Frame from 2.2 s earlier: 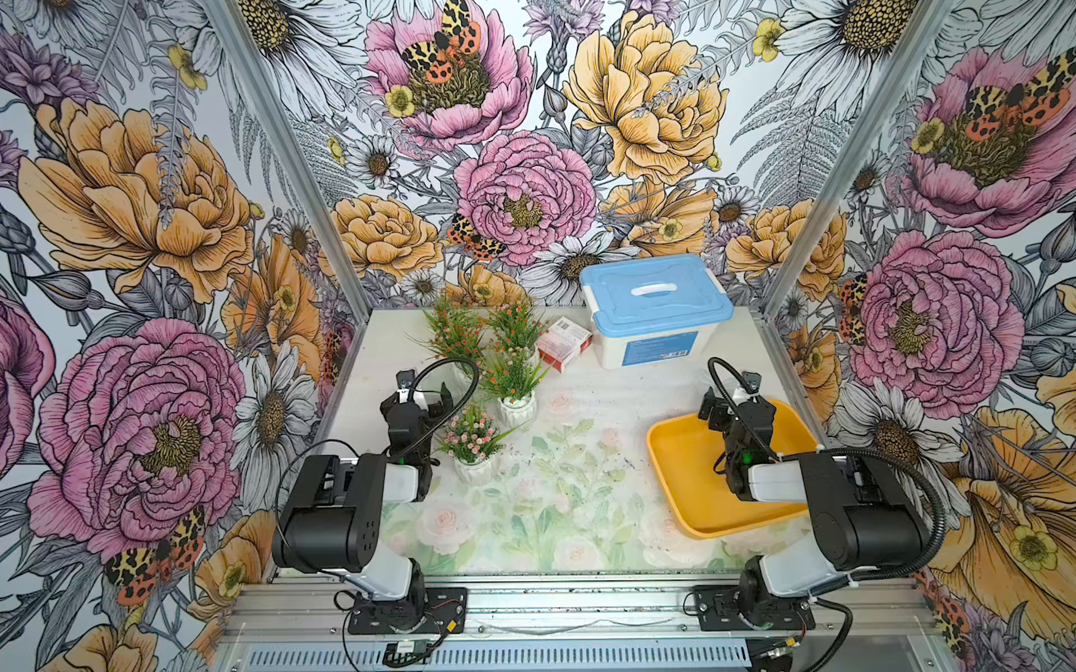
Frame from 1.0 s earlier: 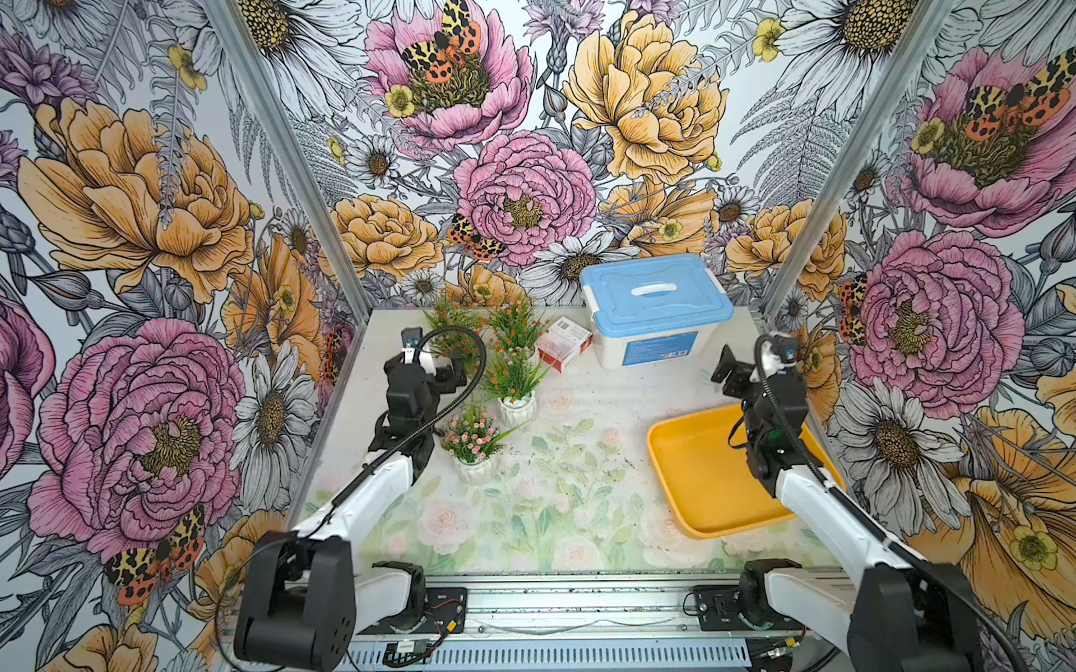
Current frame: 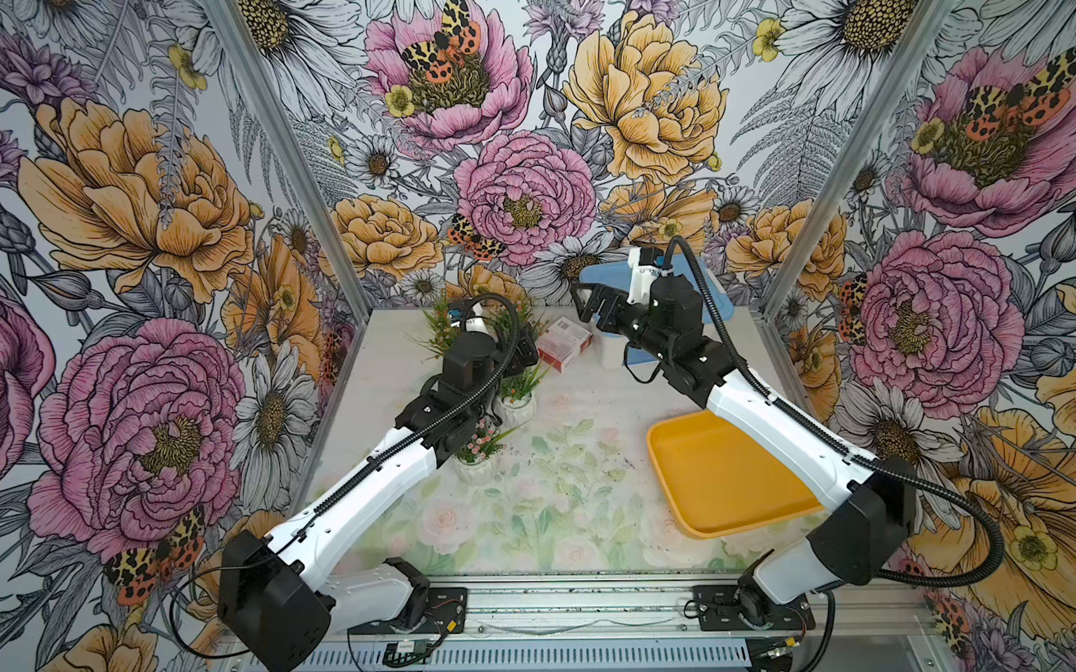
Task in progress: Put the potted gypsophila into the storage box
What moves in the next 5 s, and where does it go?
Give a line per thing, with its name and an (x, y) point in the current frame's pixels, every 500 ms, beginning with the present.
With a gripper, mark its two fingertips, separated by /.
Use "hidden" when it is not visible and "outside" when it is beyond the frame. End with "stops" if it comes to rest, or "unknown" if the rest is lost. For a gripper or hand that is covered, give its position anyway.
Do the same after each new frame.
left gripper: (501, 326)/(533, 331) (475, 334)/(506, 340) (449, 343)/(480, 349) (433, 352)/(463, 359) (432, 359)/(462, 365) (433, 361)/(464, 368) (436, 361)/(467, 368) (437, 361)/(467, 368) (437, 361)/(467, 368) (442, 355)/(473, 362) (449, 348)/(479, 354)
right gripper: (570, 287)/(600, 284) (552, 328)/(575, 319) (534, 369)/(550, 354) (522, 394)/(534, 377) (520, 396)/(532, 381) (525, 391)/(535, 376) (529, 392)/(539, 377) (526, 397)/(536, 383) (522, 397)/(528, 389) (526, 395)/(531, 389) (533, 393)/(536, 388)

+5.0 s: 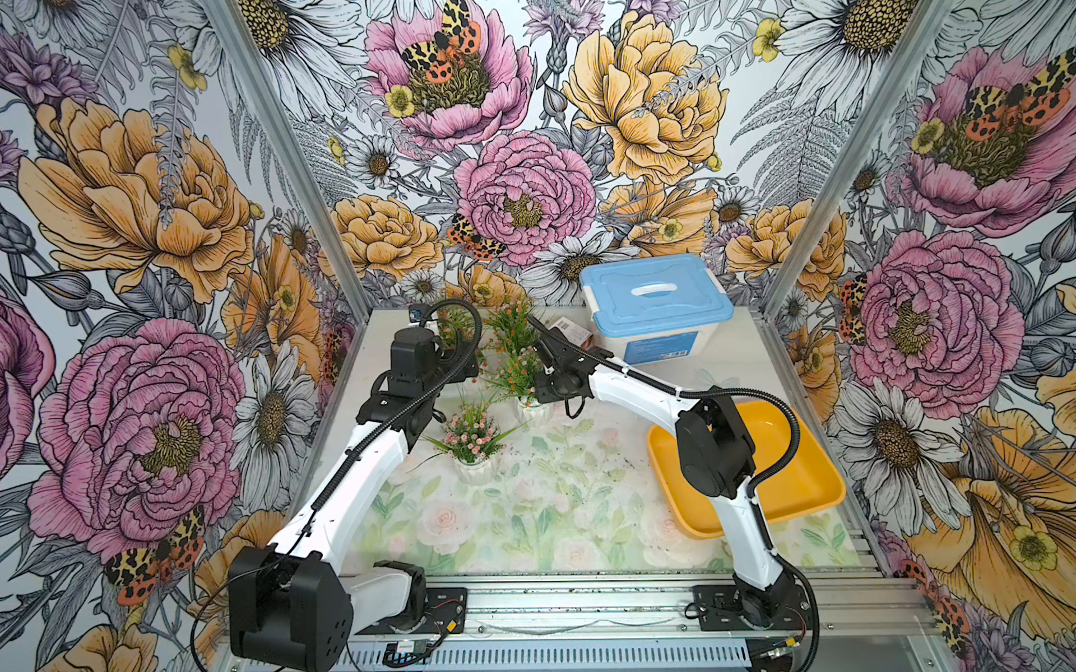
potted plant with orange flowers: (526, 383) (582, 374) (650, 363) (717, 390) (765, 422) (764, 426) (767, 418) (771, 418) stops
left gripper: (449, 348)/(479, 354) (506, 348)/(535, 357) (576, 353)/(605, 365) (623, 370)/(650, 383) (649, 379)/(673, 394) (633, 358)/(660, 371) (618, 357)/(645, 370) (587, 364)/(614, 377) (536, 385)/(566, 397) (448, 391)/(481, 397) (401, 410)/(434, 414)
right gripper: (533, 393)/(536, 388) (587, 387)/(591, 382) (657, 381)/(662, 376) (722, 405)/(727, 400) (768, 433)/(773, 428) (766, 435)/(771, 430) (770, 426)/(777, 420) (767, 413)/(783, 403) (716, 361)/(746, 358) (593, 387)/(615, 376) (515, 420)/(529, 403)

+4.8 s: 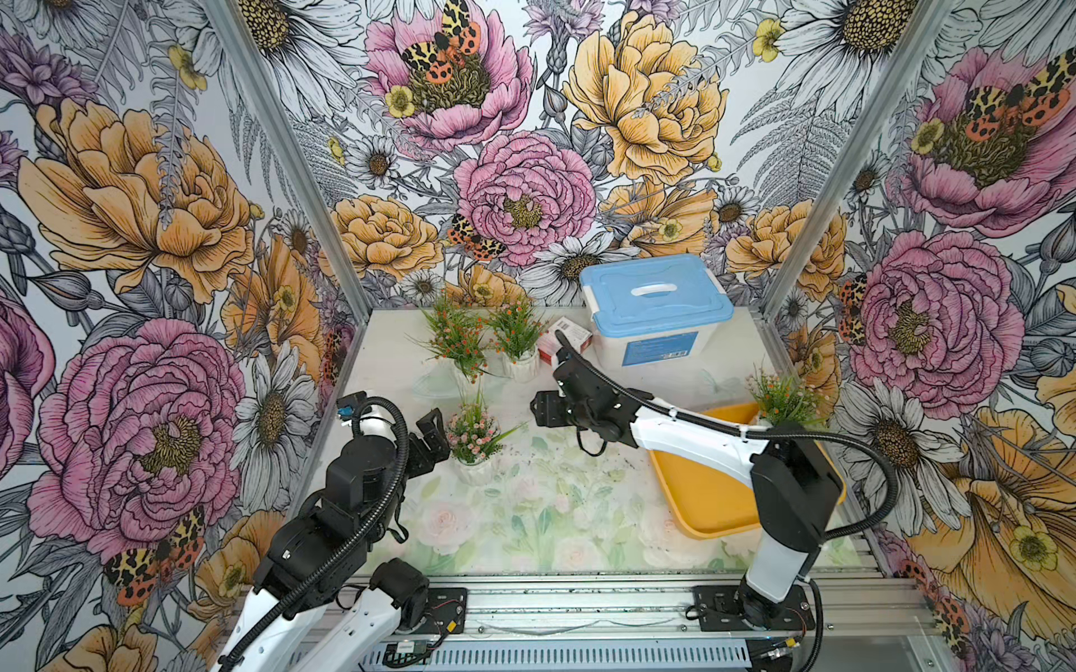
potted plant with pink flowers: (474, 444) (474, 444) (472, 444) (469, 444) (468, 442) (481, 434) (539, 397) (636, 382) (718, 395) (725, 421) (726, 432)
left gripper: (403, 405)/(437, 408) (397, 418)/(430, 422) (393, 427)/(427, 430) (392, 427)/(426, 430) (392, 427)/(425, 430) (419, 427)/(454, 431) (478, 403)/(510, 411) (560, 371)/(589, 381) (616, 370)/(645, 382) (631, 371)/(658, 384) (635, 367)/(662, 380)
right gripper: (530, 408)/(545, 393) (493, 437)/(504, 418) (477, 454)/(488, 435) (474, 454)/(480, 443) (473, 451)/(476, 444) (485, 443)/(488, 436) (544, 408)/(548, 401) (638, 399)/(643, 392) (715, 415)/(720, 408) (726, 433)/(731, 426) (729, 441)/(734, 434)

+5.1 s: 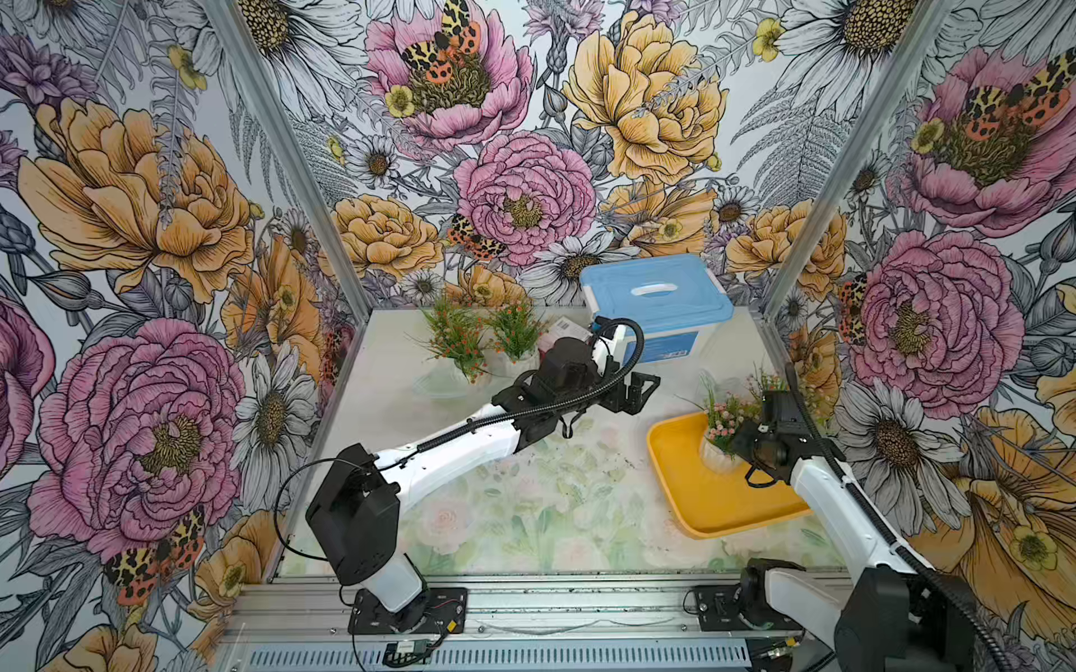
left gripper: (635, 366)/(662, 380) (634, 363)/(661, 376) (634, 366)/(661, 380) (569, 342)/(598, 352) (504, 324)/(534, 331) (477, 313)/(506, 320) (467, 313)/(495, 319) stops
right gripper: (730, 442)/(735, 435) (733, 435)/(740, 427) (745, 402)/(767, 388) (708, 354)/(735, 347) (610, 330)/(632, 319) (559, 340)/(574, 323) (536, 352)/(549, 334) (525, 361)/(537, 344) (523, 361)/(533, 346) (524, 360)/(530, 352) (531, 361)/(536, 354)

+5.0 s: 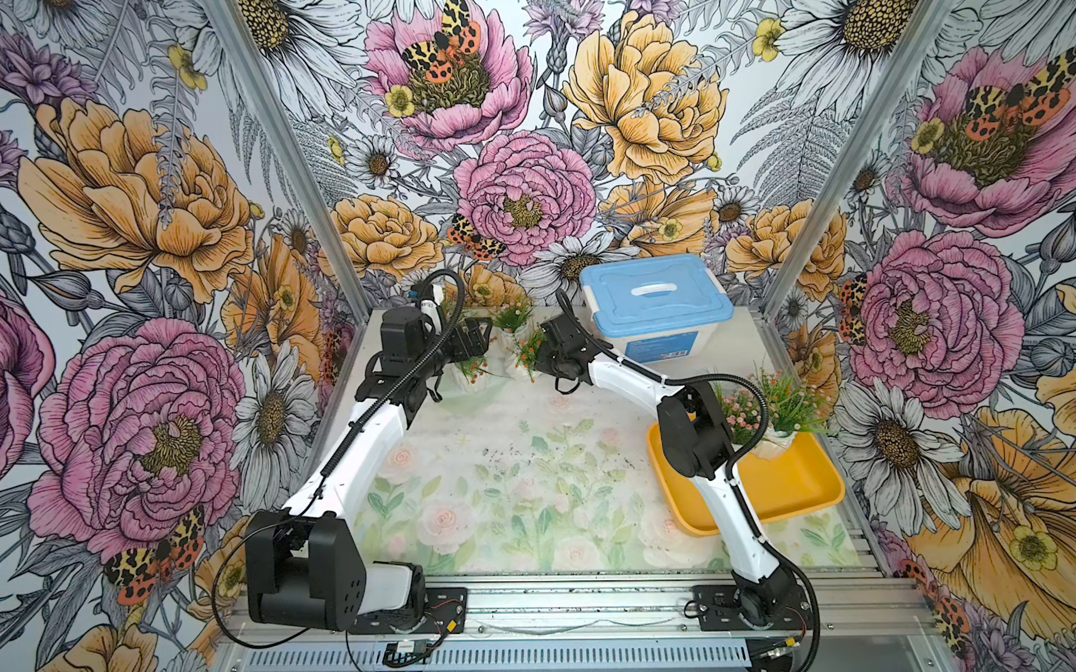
potted plant with red flowers: (528, 353) (548, 354) (599, 359) (655, 385) (681, 407) (691, 427) (690, 436) stops
left gripper: (466, 314)/(493, 321) (488, 322)/(517, 330) (541, 340)/(569, 349) (604, 373)/(632, 385) (643, 396)/(667, 410) (657, 405)/(680, 420) (657, 412)/(680, 427) (647, 418)/(670, 433) (634, 413)/(658, 428) (622, 405)/(647, 420) (611, 393)/(638, 407)
right gripper: (531, 361)/(536, 354) (551, 362)/(556, 356) (598, 369)/(603, 363) (652, 398)/(657, 391) (677, 422)/(682, 415) (688, 442)/(693, 435) (689, 446)/(694, 439) (689, 449)/(695, 441) (689, 438)/(700, 426) (691, 413)/(708, 396) (750, 400)/(773, 384)

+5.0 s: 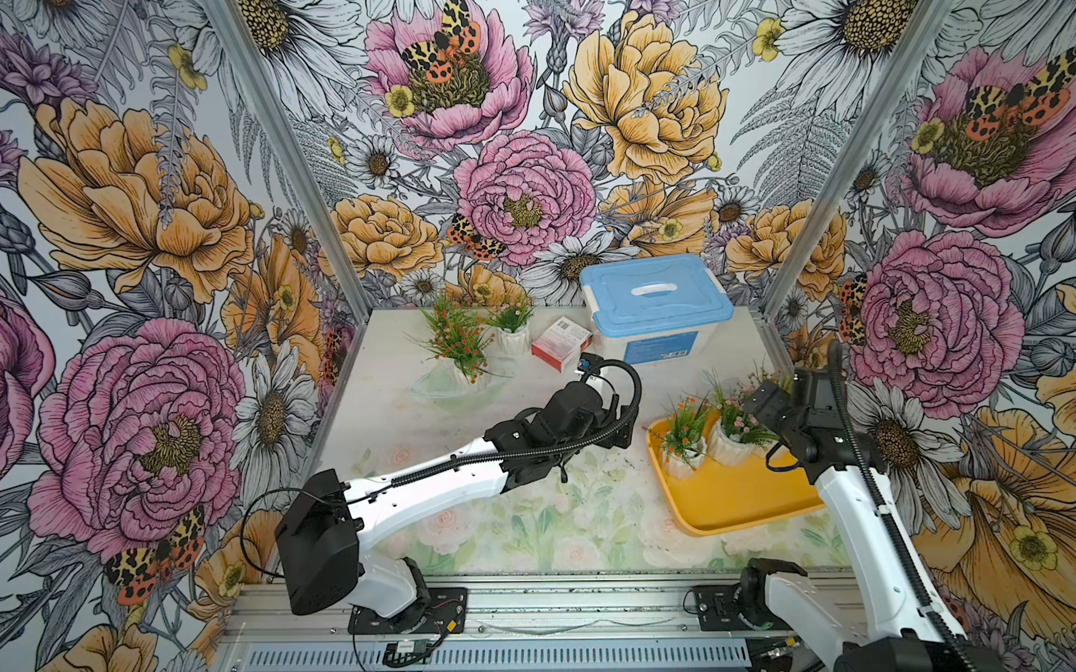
potted plant with orange flowers: (778, 417) (778, 417) (778, 417) (768, 409) (727, 394) (687, 381) stops
potted plant with pink flowers: (735, 427) (735, 427) (735, 427) (726, 421) (684, 403) (643, 386) stops
potted plant with red flowers: (684, 440) (684, 440) (684, 440) (677, 435) (634, 414) (591, 393) stops
yellow plastic tray: (743, 465) (743, 465) (743, 465) (734, 459) (689, 441) (645, 423) stops
left gripper: (612, 395)/(639, 408) (592, 371)/(620, 383) (590, 358)/(619, 370) (582, 357)/(610, 368) (557, 355)/(587, 366) (524, 353)/(554, 364) (465, 354)/(491, 375) (438, 371)/(461, 395) (448, 357)/(465, 377) (457, 350)/(469, 367) (461, 348)/(471, 363)
right gripper: (743, 398)/(767, 381) (842, 432)/(869, 420) (815, 442)/(842, 432) (798, 448)/(809, 445) (749, 439)/(757, 435) (703, 429)/(713, 422) (710, 415)/(730, 398) (718, 382)/(742, 364) (674, 299)/(706, 302) (610, 288)/(640, 287) (597, 282)/(627, 281)

